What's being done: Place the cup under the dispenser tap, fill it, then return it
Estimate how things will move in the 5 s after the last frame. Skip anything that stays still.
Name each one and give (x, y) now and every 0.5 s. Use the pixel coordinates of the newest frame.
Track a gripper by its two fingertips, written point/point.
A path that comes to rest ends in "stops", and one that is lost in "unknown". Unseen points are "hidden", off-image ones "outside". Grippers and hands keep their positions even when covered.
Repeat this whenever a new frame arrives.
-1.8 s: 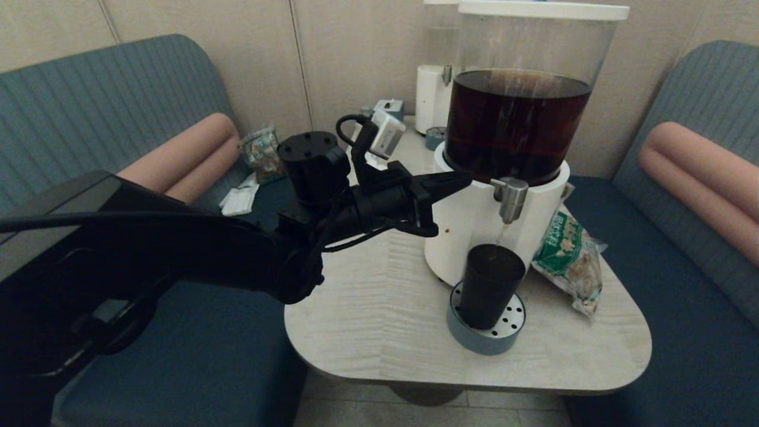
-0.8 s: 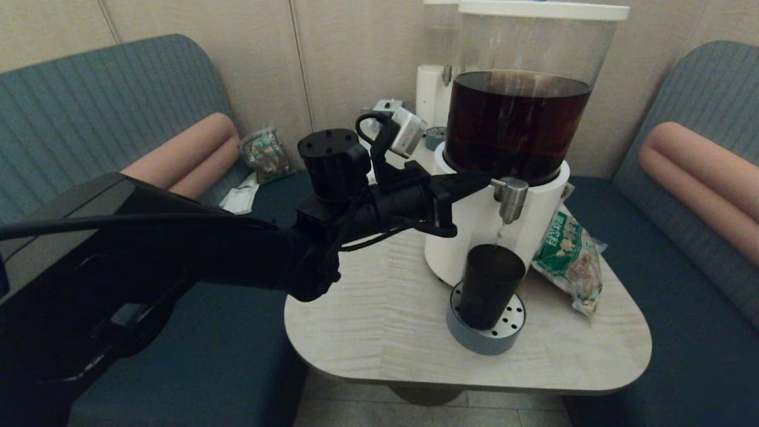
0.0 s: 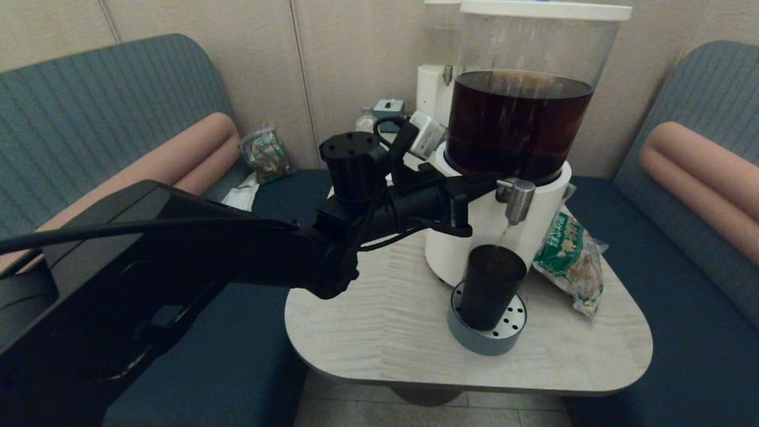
robot's left gripper: (504, 178)/(505, 179) (505, 173)/(505, 174) (482, 156)/(483, 157) (511, 130)/(512, 130) (524, 182)/(525, 182) (513, 187)/(514, 187) (497, 174)/(498, 174) (501, 170)/(502, 170) (502, 178)/(503, 178) (508, 178)/(508, 179) (519, 184)/(520, 184)

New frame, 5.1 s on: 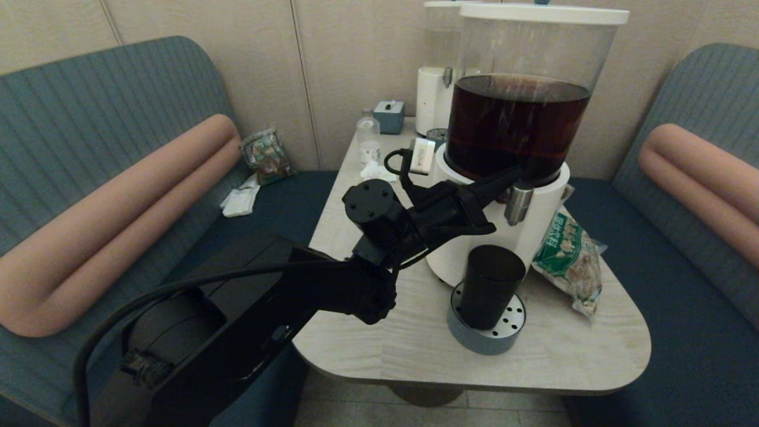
robot's left gripper: (521, 184)/(521, 184) (523, 178)/(523, 178) (519, 153)/(520, 154) (483, 126)/(484, 126) (254, 110)/(254, 110) (17, 216)/(17, 217) outside outside outside outside outside

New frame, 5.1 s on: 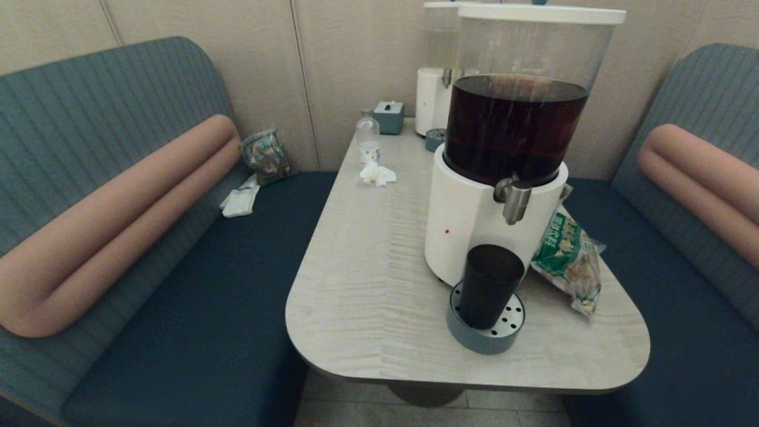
robot's left gripper: outside (101, 174)/(117, 180) (287, 181)/(313, 213) (314, 213)/(340, 255) (385, 237)/(410, 290) (428, 252)/(457, 306) (459, 262)/(493, 319) (466, 261)/(501, 317) (467, 259)/(503, 311) (476, 254)/(513, 305) (483, 256)/(520, 307)

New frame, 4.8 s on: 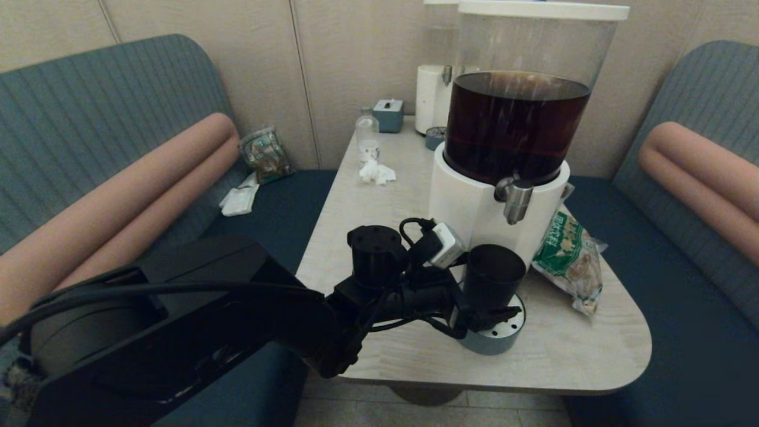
black plastic cup: (490, 286) (490, 286) (490, 285) (488, 287) (458, 277) (413, 254) (359, 225) (337, 219) (339, 230) (341, 240) (344, 240)
robot's left gripper: (482, 256)/(519, 307) (483, 252)/(521, 302) (494, 258)/(517, 285) (493, 260)/(516, 286) (471, 256)/(493, 282) (419, 232)/(440, 254) (356, 202)/(375, 218) (336, 195)/(355, 207) (342, 217)/(359, 228) (344, 225)/(360, 236) (341, 226)/(365, 241)

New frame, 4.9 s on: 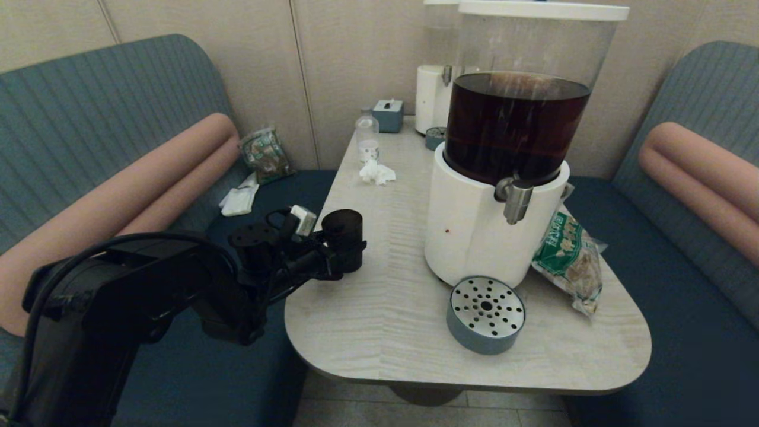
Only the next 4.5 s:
robot's left gripper: (341, 227)/(364, 241) (336, 226)/(365, 244) (329, 232)/(360, 253) (322, 238)/(355, 260) (311, 242)/(346, 268) (271, 239)/(291, 255) (69, 233)/(69, 234) outside outside outside

